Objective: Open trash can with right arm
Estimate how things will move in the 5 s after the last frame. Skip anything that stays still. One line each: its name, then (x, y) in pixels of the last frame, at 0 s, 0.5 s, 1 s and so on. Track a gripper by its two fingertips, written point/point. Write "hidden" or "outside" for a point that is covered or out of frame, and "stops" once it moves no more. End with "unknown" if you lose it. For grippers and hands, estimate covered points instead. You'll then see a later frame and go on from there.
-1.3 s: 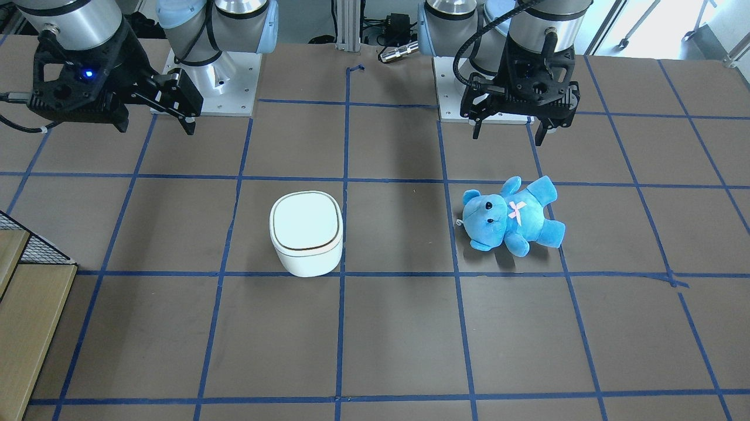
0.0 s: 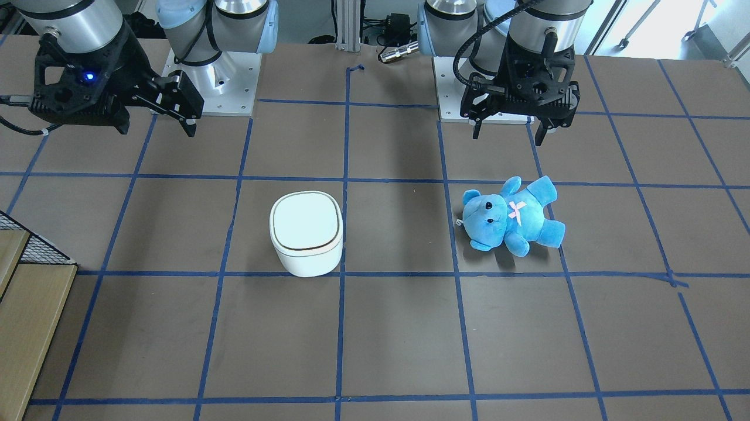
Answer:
robot's right gripper: (190, 131)/(128, 128) (190, 132)/(129, 128) (191, 132)/(130, 128) (190, 132)/(129, 128) (191, 132)/(130, 129) (192, 132)/(131, 129) (193, 133)/(132, 130) (191, 136)/(134, 133) (183, 145)/(173, 144) (215, 165)/(215, 165) (245, 185)/(245, 185)

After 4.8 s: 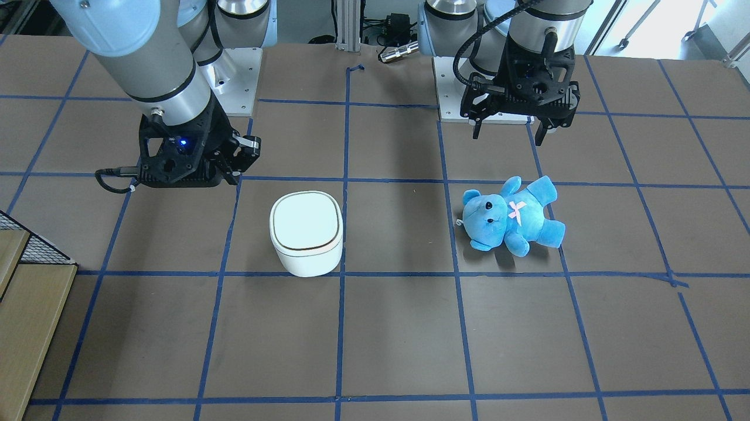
white trash can lid: (306, 220) (306, 220) (306, 220) (306, 220) (306, 220) (306, 220) (306, 219) (307, 217) (313, 211) (320, 205) (320, 205)
robot's right gripper: (233, 178)/(233, 178) (254, 194)/(253, 194) (266, 205)/(266, 205) (275, 215)/(275, 215) (277, 219)/(277, 219) (278, 220)/(277, 220) (278, 220)/(278, 220) (277, 215)/(276, 215) (268, 194)/(266, 194) (255, 182)/(205, 182) (208, 177)/(149, 171)

